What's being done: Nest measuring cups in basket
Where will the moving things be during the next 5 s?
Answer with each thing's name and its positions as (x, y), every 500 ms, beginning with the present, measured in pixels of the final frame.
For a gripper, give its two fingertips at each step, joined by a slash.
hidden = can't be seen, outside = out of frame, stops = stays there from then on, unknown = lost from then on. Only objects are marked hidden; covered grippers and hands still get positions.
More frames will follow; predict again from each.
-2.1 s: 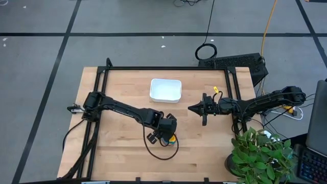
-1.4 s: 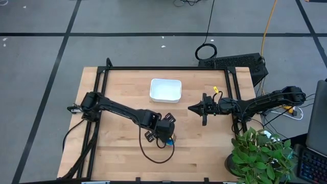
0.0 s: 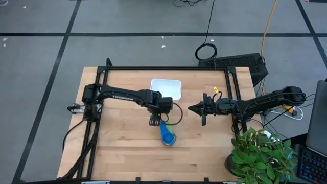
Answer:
robot's left gripper: (159, 110)/(159, 117) (158, 110)/(158, 117) (156, 107)/(158, 116) (155, 108)/(157, 115) (156, 112)/(157, 115) (156, 113)/(156, 114) (156, 111)/(158, 114) (155, 110)/(161, 116) (158, 112)/(164, 116) (154, 109)/(160, 113) (148, 107)/(153, 111)

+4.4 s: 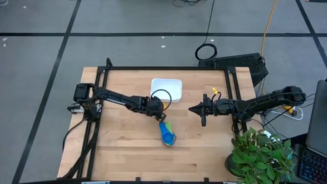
yellow measuring cup: (161, 110) (161, 110) (160, 111) (159, 111) (159, 111) (159, 111) (157, 111) (154, 111) (158, 117) (162, 130) (165, 135)
robot's left gripper: (157, 110)/(162, 114) (147, 108)/(153, 112) (158, 110)/(163, 114) (157, 107)/(162, 112) (155, 107)/(164, 115) (154, 111)/(161, 117) (153, 111)/(157, 115) (150, 113)/(153, 117) (152, 113)/(154, 118) (160, 124)/(156, 129) (165, 130)/(161, 134)

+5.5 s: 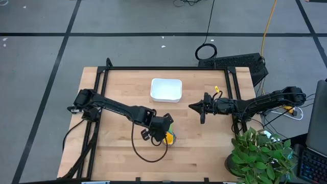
robot's left gripper: (166, 129)/(161, 132) (167, 128)/(161, 132) (167, 119)/(161, 125) (152, 117)/(152, 118) (149, 132)/(149, 132) (152, 136)/(152, 136) (156, 136)/(156, 137) (157, 133)/(157, 134) (160, 132)/(160, 132) (160, 133)/(160, 133) (162, 130)/(162, 130)
robot's right gripper: (189, 105)/(189, 105) (189, 106)/(189, 106) (189, 105)/(189, 105) (181, 108)/(181, 108) (180, 118)/(180, 118) (182, 126)/(182, 126) (182, 126)/(182, 126) (185, 130)/(185, 130) (184, 133)/(184, 133) (175, 131)/(175, 131) (173, 128)/(173, 128)

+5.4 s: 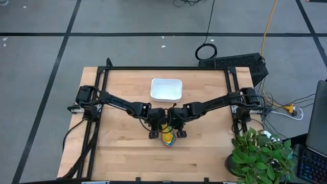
robot's left gripper: (162, 129)/(162, 129) (159, 129)/(159, 129) (162, 123)/(162, 124) (157, 118)/(156, 119) (167, 107)/(164, 116) (169, 110)/(163, 119) (171, 119)/(163, 124) (170, 124)/(161, 129) (170, 126)/(161, 130) (170, 126)/(162, 130) (168, 130)/(165, 132)
robot's right gripper: (170, 127)/(170, 127) (170, 127)/(170, 127) (168, 127)/(168, 127) (171, 120)/(171, 120) (186, 108)/(186, 108) (190, 105)/(190, 105) (189, 105)/(189, 105) (189, 105)/(189, 105) (189, 104)/(189, 104) (186, 107)/(186, 107) (185, 107)/(185, 107)

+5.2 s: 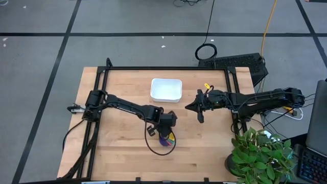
yellow measuring cup: (169, 133) (167, 120) (165, 110) (164, 111) (162, 112) (163, 113) (164, 114) (165, 115) (166, 115) (167, 117) (167, 119)
blue measuring cup: (169, 134) (167, 122) (166, 112) (164, 113) (163, 113) (164, 114) (165, 115) (166, 116) (167, 116) (167, 118) (168, 119)
green measuring cup: (168, 135) (167, 123) (166, 113) (165, 114) (164, 115) (165, 116) (165, 117) (166, 117) (167, 117) (168, 118) (169, 120)
pink measuring cup: (167, 136) (167, 124) (166, 114) (165, 115) (165, 117) (165, 117) (166, 118) (166, 118) (167, 118) stops
purple measuring cup: (166, 138) (166, 126) (166, 116) (166, 117) (165, 119) (166, 119) (166, 119) (167, 119) stops
robot's left gripper: (168, 126)/(166, 128) (168, 113)/(167, 114) (157, 106)/(157, 108) (157, 110)/(157, 111) (157, 109)/(157, 110) (157, 109)/(157, 110) (157, 111)/(158, 114) (156, 113)/(158, 121) (155, 113)/(157, 122) (155, 114)/(157, 123) (158, 113)/(160, 123)
robot's right gripper: (185, 107)/(185, 107) (185, 107)/(185, 107) (185, 107)/(185, 107) (176, 106)/(176, 106) (168, 110)/(168, 110) (168, 114)/(168, 114) (168, 117)/(168, 117) (169, 117)/(169, 117) (169, 117)/(169, 117) (170, 116)/(170, 116) (181, 110)/(181, 110)

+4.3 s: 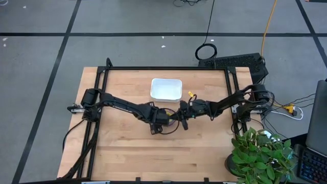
yellow measuring cup: (167, 116) (167, 119) (167, 119) (168, 119) (168, 120) (168, 119) (168, 119) (166, 109) (164, 89) (165, 86) (167, 87)
blue measuring cup: (167, 117) (168, 119) (168, 119) (169, 120) (169, 120) (169, 120) (169, 120) (167, 110) (165, 90) stops
green measuring cup: (168, 118) (169, 120) (169, 120) (169, 120) (170, 121) (170, 121) (169, 120) (168, 111) (166, 91) stops
pink measuring cup: (168, 119) (169, 120) (169, 121) (169, 121) (170, 122) (170, 122) (169, 121) (168, 111) (166, 92) stops
purple measuring cup: (168, 120) (169, 121) (169, 121) (169, 122) (170, 122) (170, 122) (170, 122) (169, 112) (167, 93) stops
robot's left gripper: (154, 113)/(157, 123) (157, 114)/(158, 124) (161, 112)/(162, 123) (164, 112)/(162, 122) (163, 114)/(159, 123) (161, 117)/(159, 121) (160, 117)/(158, 121) (160, 111)/(159, 115) (155, 86)/(155, 90) (158, 90)/(158, 94) (159, 89)/(159, 94)
robot's right gripper: (169, 118)/(169, 118) (175, 114)/(175, 114) (189, 106)/(189, 106) (191, 105)/(191, 105) stops

